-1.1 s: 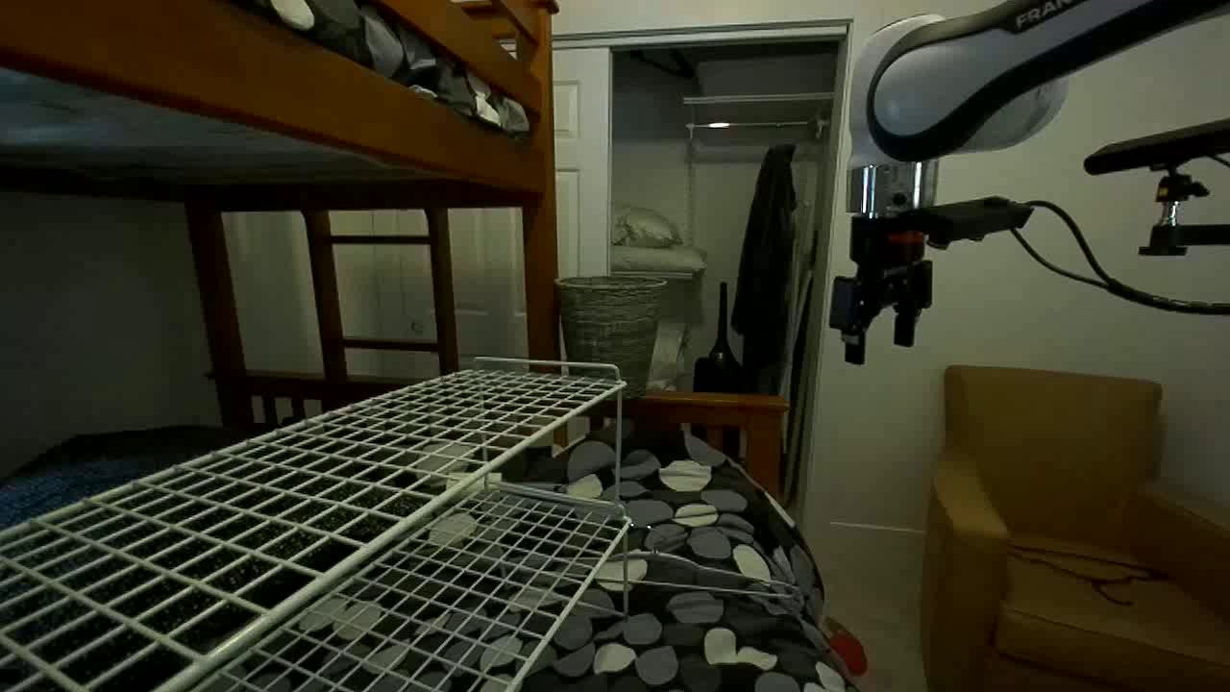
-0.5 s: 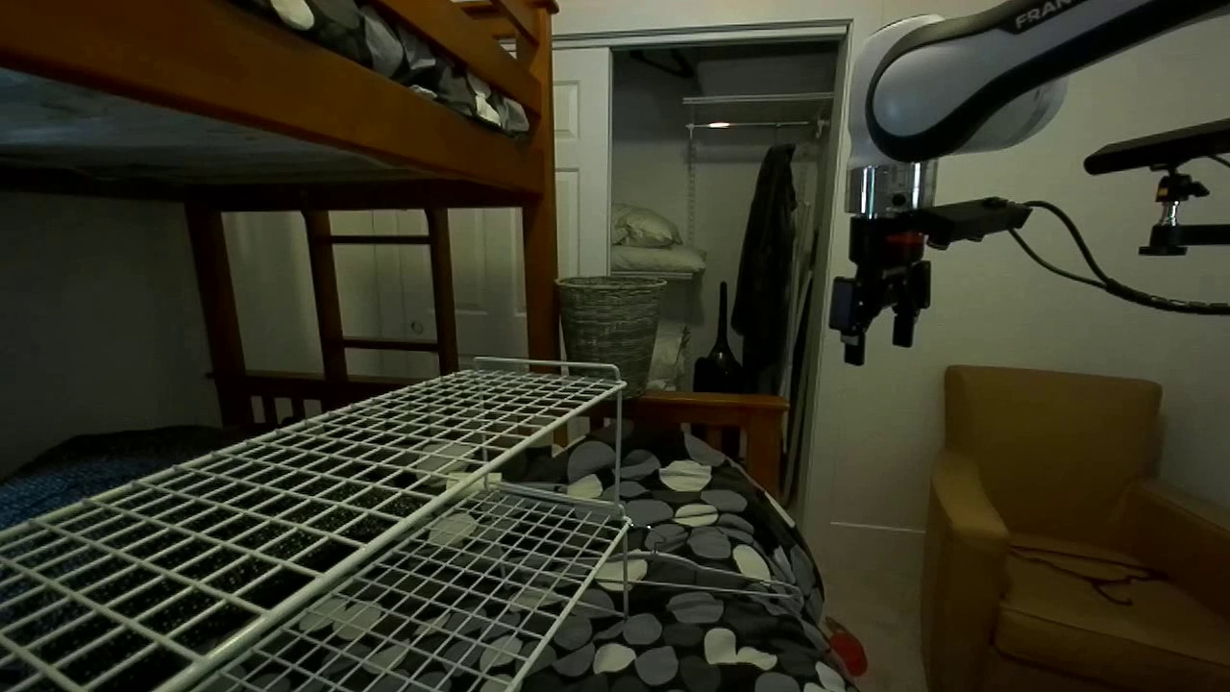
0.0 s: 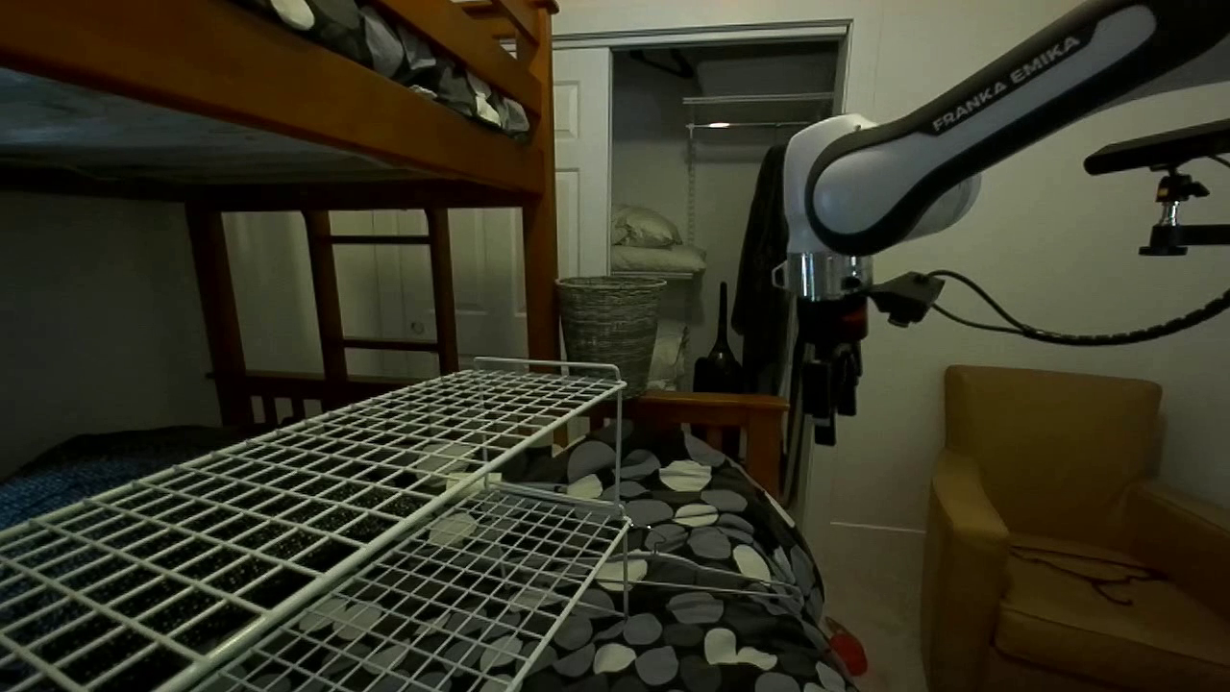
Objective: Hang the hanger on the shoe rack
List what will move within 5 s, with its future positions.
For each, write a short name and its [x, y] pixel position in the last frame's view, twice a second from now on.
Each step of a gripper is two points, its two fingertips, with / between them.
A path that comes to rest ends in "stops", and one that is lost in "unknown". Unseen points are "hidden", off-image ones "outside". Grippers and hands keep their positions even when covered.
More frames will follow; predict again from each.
thin gray clothes hanger: [694, 577] [694, 577] [694, 577] [694, 577] [694, 577] [694, 577] [694, 577] [694, 577] [694, 574] [693, 563] [692, 552]
gripper: [847, 415]/[827, 443] [779, 469]/[777, 510] [769, 495]/[768, 538] [746, 518]/[750, 565] [727, 541]/[728, 590] [711, 560]/[710, 593] [702, 553]/[703, 588] [695, 567]/[695, 584] [695, 568]/[695, 571] [685, 552]/[685, 555] [690, 540]/[691, 542]

